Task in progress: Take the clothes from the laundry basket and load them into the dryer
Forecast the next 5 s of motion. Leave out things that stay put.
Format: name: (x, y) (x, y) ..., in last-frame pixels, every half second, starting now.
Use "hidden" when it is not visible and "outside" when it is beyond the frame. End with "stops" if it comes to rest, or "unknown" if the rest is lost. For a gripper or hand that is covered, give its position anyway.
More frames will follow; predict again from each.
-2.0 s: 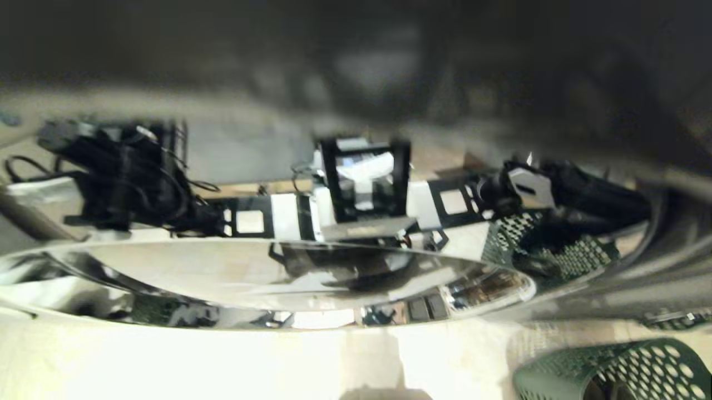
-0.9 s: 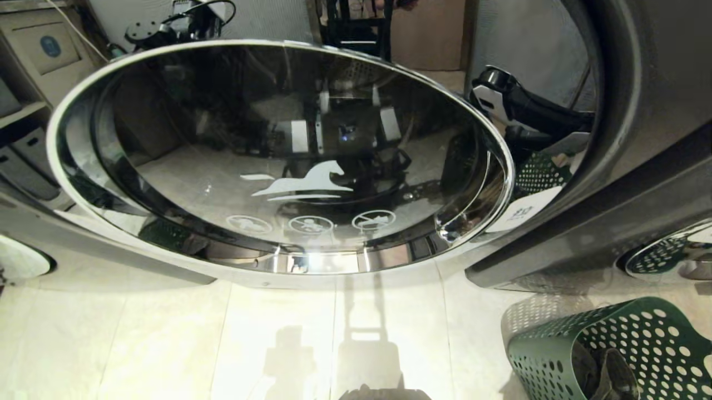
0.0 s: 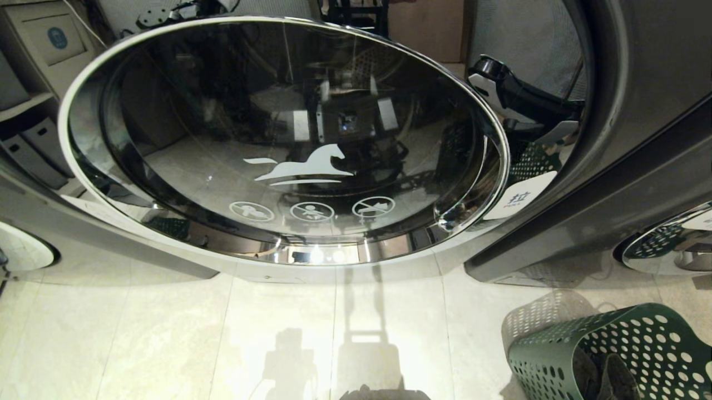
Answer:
faded denim shorts: (612, 379) (612, 379) (612, 379) (611, 379) (610, 381) (617, 382) (633, 374) (641, 361) (645, 341) (660, 285) (643, 318)

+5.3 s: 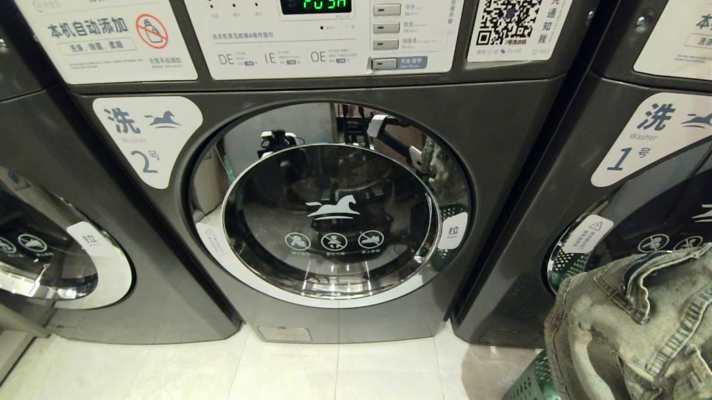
faded denim shorts: (634, 336) (636, 345) (642, 353) (648, 358) (650, 361) (652, 364) (652, 366) (650, 367) (647, 368) (646, 369) (641, 369)

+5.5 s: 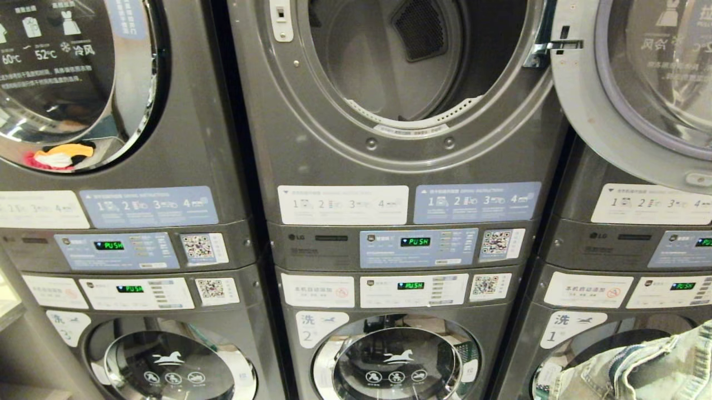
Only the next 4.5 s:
faded denim shorts: (636, 369) (644, 364) (644, 357) (644, 349) (632, 334) (650, 317) (658, 268) (655, 226) (648, 210) (641, 194)

